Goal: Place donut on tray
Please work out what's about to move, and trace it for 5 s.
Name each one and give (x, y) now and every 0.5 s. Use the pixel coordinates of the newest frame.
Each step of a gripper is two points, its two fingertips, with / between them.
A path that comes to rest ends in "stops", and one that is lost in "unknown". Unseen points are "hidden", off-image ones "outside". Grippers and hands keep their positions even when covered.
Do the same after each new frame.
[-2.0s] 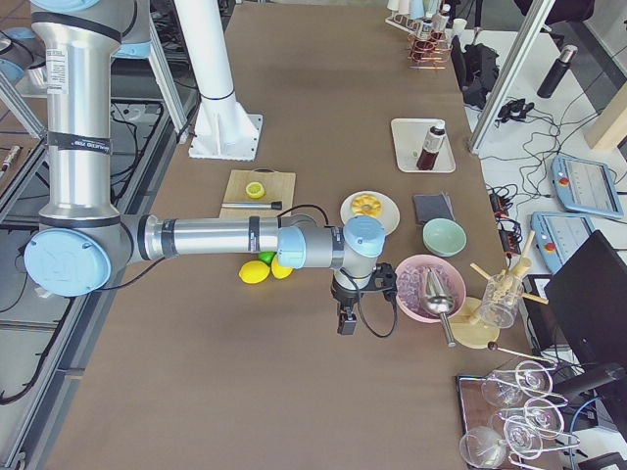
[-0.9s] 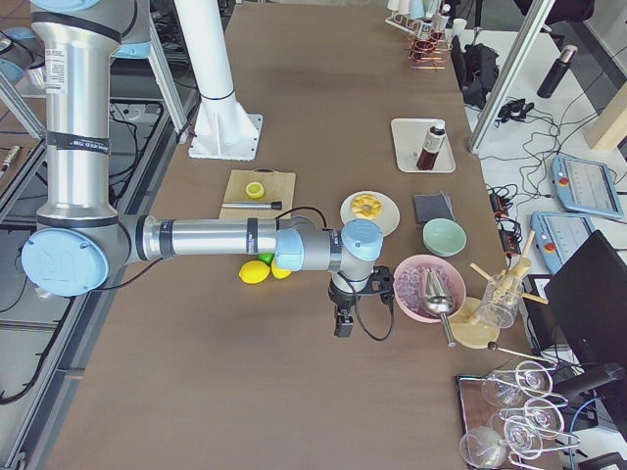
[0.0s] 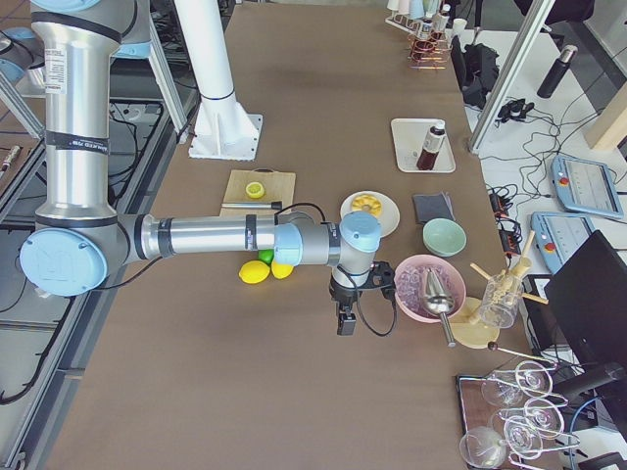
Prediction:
white round plate: (370, 213) (370, 213) (370, 214) (370, 214) (370, 215) (369, 209) (368, 197) (369, 169) (362, 116) (355, 71) (355, 51)
yellow donut: (366, 206) hidden hidden hidden hidden (366, 208) hidden hidden hidden (354, 68) (355, 48)
robot's left gripper: outside outside outside outside outside outside outside outside outside (367, 13)/(368, 14) (365, 26)/(365, 27)
robot's right gripper: (336, 301)/(341, 332) (351, 272)/(362, 300) (364, 233)/(373, 257) (364, 222)/(370, 244) (361, 225)/(364, 246) (359, 231)/(360, 243) (362, 226)/(362, 228) (366, 190)/(366, 191) (358, 130)/(357, 131) (344, 85)/(344, 86) (344, 64)/(343, 65)

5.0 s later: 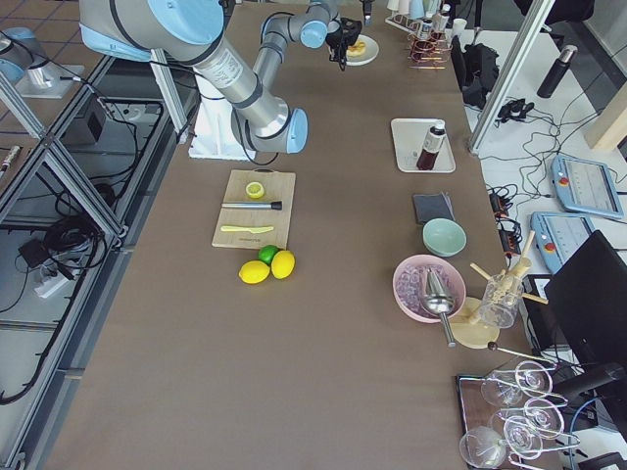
white round plate: (355, 50) (356, 49) (356, 47) (358, 47) (359, 47) (359, 47) (359, 46) (359, 46) (364, 50) (370, 54) (395, 66)
yellow donut: (355, 47) (356, 46) (356, 44) (360, 45) (361, 45) (361, 45) (361, 45) (361, 45) (365, 49) (370, 53) (394, 66)
robot's left gripper: (364, 26)/(365, 27) (362, 31)/(362, 32) (359, 35)/(358, 36) (355, 39)/(355, 39) (354, 39)/(354, 39) (354, 39)/(354, 39) (354, 38)/(354, 38) (354, 39)/(354, 39) (351, 40)/(351, 40) (363, 46)/(363, 46) (387, 58)/(387, 58)
robot's right gripper: (344, 64)/(344, 64) (345, 60)/(345, 60) (345, 59)/(345, 60) (347, 59)/(347, 60) (348, 59)/(348, 60) (348, 59)/(348, 60) (348, 58)/(348, 59) (351, 54)/(347, 63) (352, 49)/(344, 67) (356, 51)/(349, 70) (371, 84)/(369, 103)

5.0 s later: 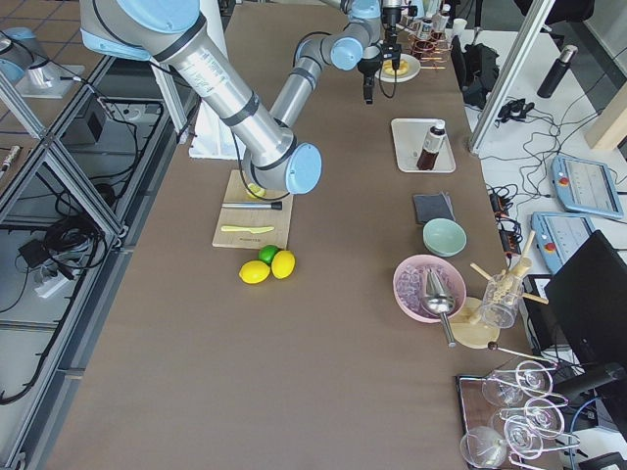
white round plate: (397, 68) (416, 90) (421, 107) (425, 124) (422, 133) stops
yellow donut: (396, 67) (415, 88) (419, 106) (423, 123) (419, 132) stops
robot's left gripper: (389, 59)/(389, 59) (405, 78)/(405, 78) (414, 99)/(414, 100) (411, 114)/(412, 115) (408, 121)/(409, 121) (408, 99)/(414, 105) (397, 57)/(400, 64) (386, 13)/(386, 21) outside outside outside
robot's right gripper: (372, 87)/(370, 105) (388, 128)/(391, 149) (386, 199)/(395, 225) (366, 268)/(378, 300) (351, 297)/(363, 332) (350, 301)/(361, 336) (345, 309)/(357, 344) (345, 314)/(356, 349) stops

